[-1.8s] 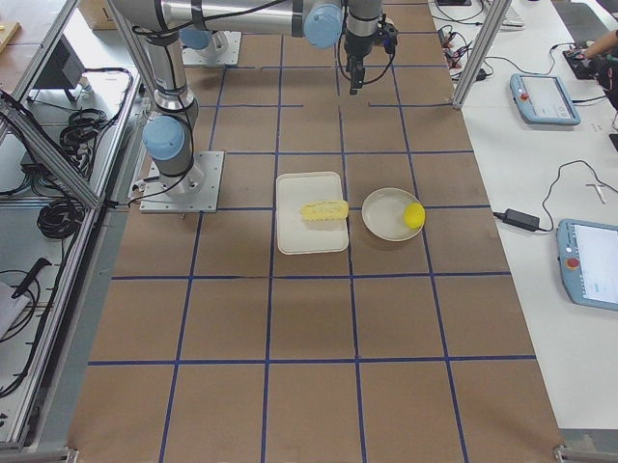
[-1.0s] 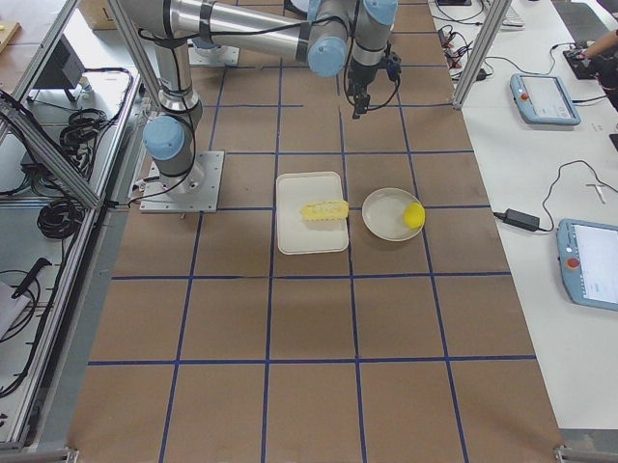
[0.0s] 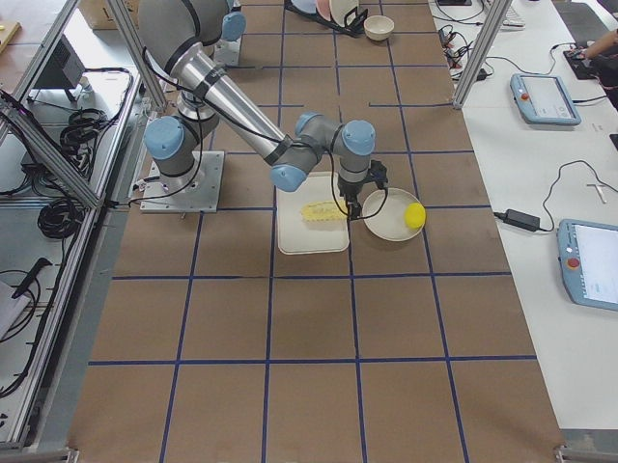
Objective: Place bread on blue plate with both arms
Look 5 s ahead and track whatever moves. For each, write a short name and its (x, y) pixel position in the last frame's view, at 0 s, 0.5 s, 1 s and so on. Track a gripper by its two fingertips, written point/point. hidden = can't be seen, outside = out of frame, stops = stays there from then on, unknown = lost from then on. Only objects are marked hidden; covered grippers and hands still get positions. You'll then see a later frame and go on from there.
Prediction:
yellow bread: (324, 210) (324, 211) (326, 204) (330, 184) (334, 164) (338, 140) (344, 110) (346, 94) stops
robot's right gripper: (344, 196)/(351, 219) (332, 199)/(334, 221) (325, 207)/(326, 227) (317, 212)/(317, 217) (323, 186)/(323, 190) (345, 135)/(345, 137) (349, 102)/(349, 105) (348, 94)/(348, 97) stops

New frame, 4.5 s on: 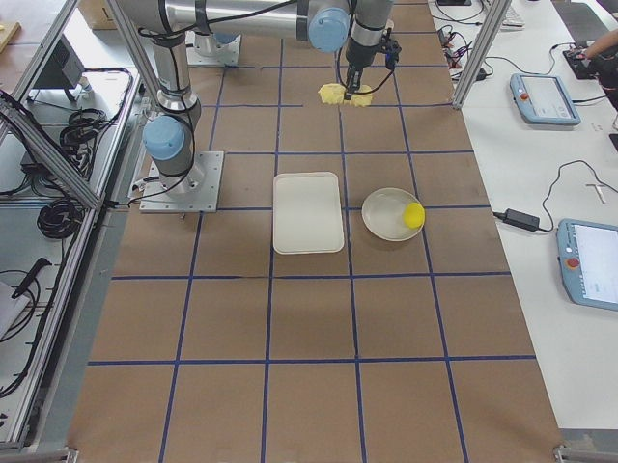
yellow bread: (346, 95) (345, 95) (345, 96) (345, 96) (343, 92) (344, 90) (350, 92) (357, 94) stops
blue plate: hidden hidden hidden (327, 75) (336, 91) (341, 101) stops
robot's left gripper: outside outside (323, 27)/(323, 27) (336, 63)/(336, 63) (344, 75)/(345, 76) (339, 29)/(339, 38) outside outside stops
robot's right gripper: (347, 96)/(347, 99) (347, 97)/(346, 100) (346, 97)/(346, 100) (345, 98)/(345, 100) (344, 98)/(344, 101) (345, 86)/(344, 88) (350, 83)/(349, 86) (357, 88)/(356, 95) (359, 87)/(359, 101) (369, 84)/(373, 98) (372, 87)/(379, 103)

